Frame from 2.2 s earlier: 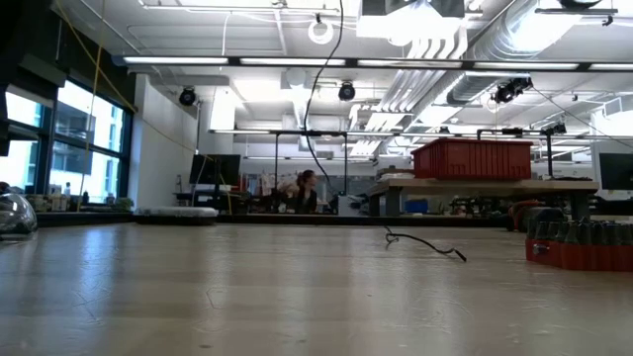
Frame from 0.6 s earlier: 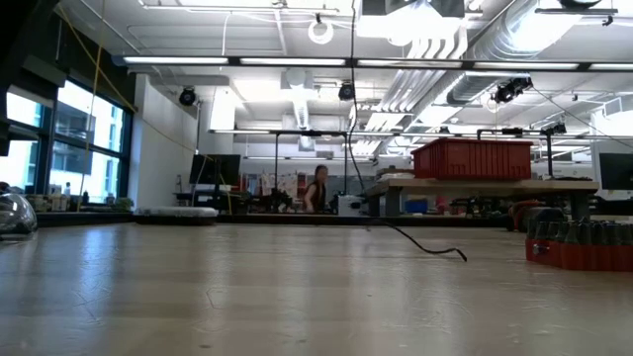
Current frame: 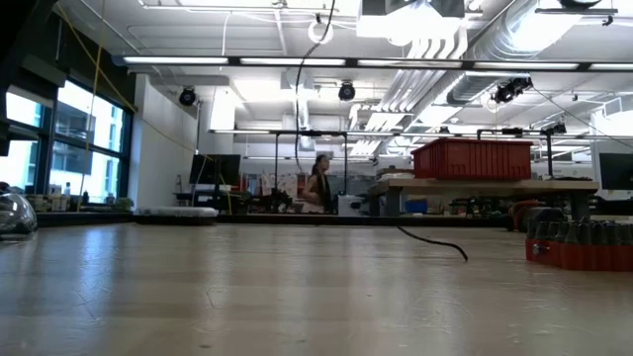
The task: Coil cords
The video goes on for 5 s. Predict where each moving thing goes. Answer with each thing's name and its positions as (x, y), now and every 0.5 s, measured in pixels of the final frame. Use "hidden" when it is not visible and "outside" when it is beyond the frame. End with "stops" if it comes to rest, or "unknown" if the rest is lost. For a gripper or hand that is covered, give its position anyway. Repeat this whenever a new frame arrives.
black cord: (305, 174) (300, 179) (295, 185) (287, 183) (276, 171) (268, 165) (274, 162) (275, 160) (303, 162) (389, 138) (383, 140)

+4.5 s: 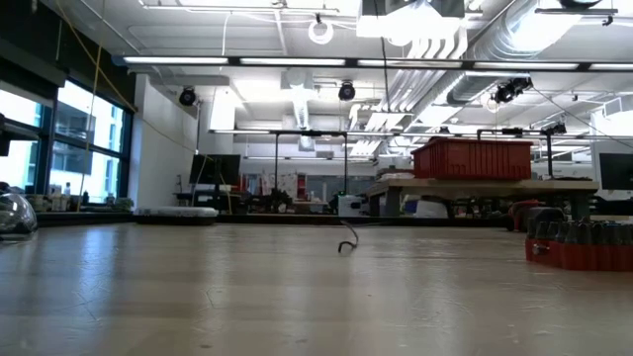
black cord: (389, 138) (383, 140) (396, 144) (419, 148) (327, 143) (288, 138) (289, 140) (264, 150) (261, 148) (259, 145) (258, 143)

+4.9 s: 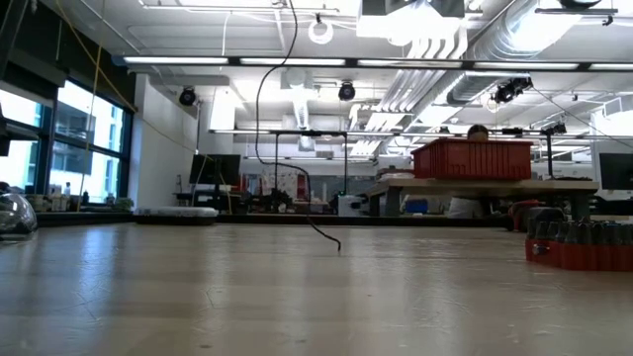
black cord: (257, 143) (262, 141) (266, 139) (275, 137) (264, 145) (244, 151) (238, 145) (242, 147) (241, 146) (298, 141) (363, 134)

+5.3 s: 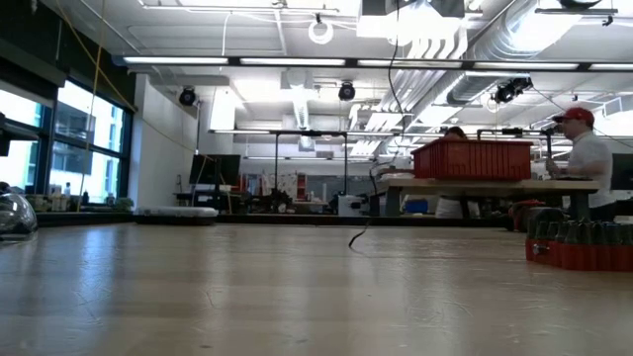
black cord: (403, 131) (354, 123) (348, 124) (301, 123) (305, 98) (272, 87) (246, 114) (246, 113) (257, 111) (274, 106) (286, 101)

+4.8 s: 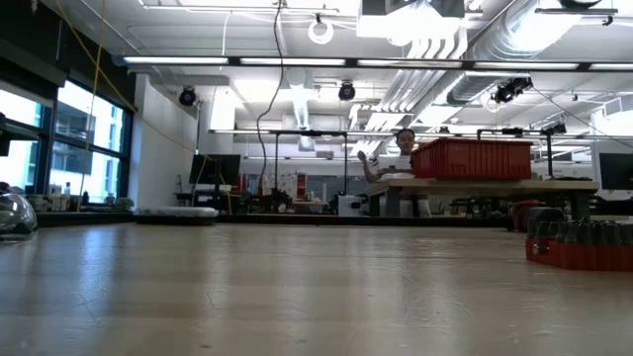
black cord: (273, 101) (307, 102) (331, 103) (322, 103) (335, 96) (356, 74) (351, 75) (376, 75) hidden hidden hidden

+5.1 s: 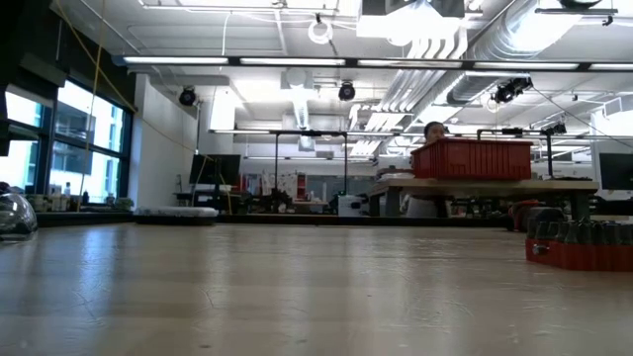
black cord: hidden hidden hidden (292, 44) (276, 56) (274, 67) (275, 70) (277, 74) (277, 76) (275, 74) (276, 68)

